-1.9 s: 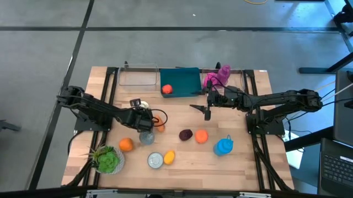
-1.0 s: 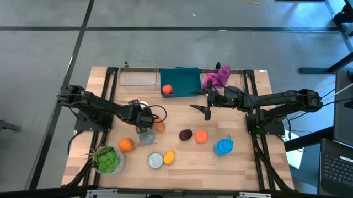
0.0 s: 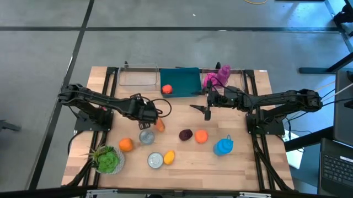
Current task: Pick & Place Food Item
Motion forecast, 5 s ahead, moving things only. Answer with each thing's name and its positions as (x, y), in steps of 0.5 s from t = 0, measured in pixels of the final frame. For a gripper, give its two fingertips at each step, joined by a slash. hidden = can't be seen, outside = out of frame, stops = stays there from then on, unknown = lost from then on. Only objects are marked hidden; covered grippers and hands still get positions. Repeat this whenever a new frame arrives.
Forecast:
robot's left gripper: (143, 105)/(145, 114) (144, 108)/(145, 117) (138, 102)/(142, 115) (135, 98)/(139, 111) (141, 97)/(148, 109) (138, 96)/(147, 105) (139, 102)/(147, 111) (138, 102)/(147, 110) (138, 102)/(147, 110) (141, 105)/(147, 115) (141, 104)/(146, 115)

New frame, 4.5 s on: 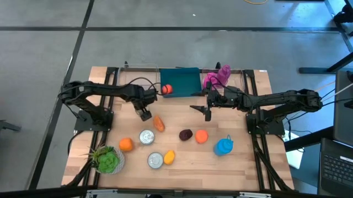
robot's left gripper: (141, 105)/(147, 115) (141, 104)/(146, 115) (142, 99)/(147, 110) (138, 102)/(144, 114) (140, 105)/(143, 118) (140, 107)/(142, 119) (139, 107)/(140, 120) (141, 109)/(141, 119) (141, 108)/(141, 118) stops

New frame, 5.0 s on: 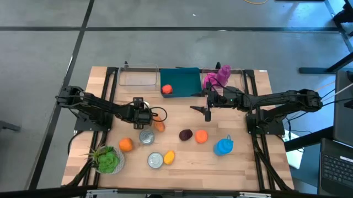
robot's left gripper: (142, 109)/(142, 116) (142, 111)/(142, 115) (142, 114)/(142, 114) (142, 114)/(142, 114) (144, 111)/(144, 111) (144, 108)/(144, 108) (146, 106)/(146, 106) (139, 103)/(141, 108) (132, 99)/(138, 108) (136, 106)/(142, 114) (133, 103)/(140, 110)

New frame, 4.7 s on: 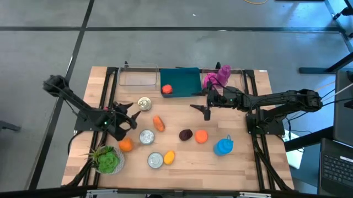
tin can with gold lid: (145, 105) (145, 105) (145, 105) (145, 105) (145, 105) (146, 105) (147, 105) (149, 104) (151, 102) stops
robot's left gripper: (134, 104)/(141, 111) (133, 103)/(141, 110) (132, 101)/(141, 110) (132, 103)/(142, 111) (134, 105)/(144, 113) (137, 104)/(146, 113) (141, 102)/(150, 111) (147, 102)/(154, 110) (146, 100)/(154, 108) stops

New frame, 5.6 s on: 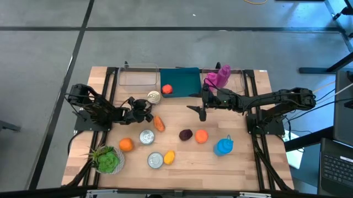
robot's left gripper: (147, 100)/(152, 104) (148, 101)/(153, 106) (148, 100)/(156, 108) (148, 101)/(156, 109) (149, 102)/(157, 111) (148, 101)/(156, 111) (147, 98)/(156, 107) (145, 97)/(155, 104) (146, 96)/(155, 103) (149, 97)/(158, 105) (149, 97)/(158, 106)
robot's right gripper: (187, 106)/(189, 96) (187, 106)/(189, 96) (187, 106)/(189, 96) (187, 106)/(189, 96) (187, 106)/(189, 96) (187, 106)/(189, 96) (187, 106)/(189, 96) (184, 109)/(185, 99) (178, 109)/(179, 99) (172, 110)/(173, 100) (164, 107)/(164, 100)

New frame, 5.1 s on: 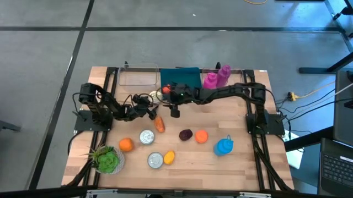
tin can with gold lid: (156, 98) (157, 100) (161, 104) (164, 109) (166, 111) (167, 110) (168, 110) (167, 110) (166, 110) stops
robot's left gripper: (149, 97)/(158, 106) (151, 96)/(160, 105) (158, 100)/(164, 111) (162, 105)/(166, 117) stops
robot's right gripper: (163, 105)/(163, 100) (162, 98)/(162, 97) (167, 104)/(167, 103) (168, 113)/(168, 112) (169, 110)/(169, 110) (173, 104)/(173, 104) (179, 106)/(179, 106) (175, 108)/(175, 108) (173, 110)/(173, 110) stops

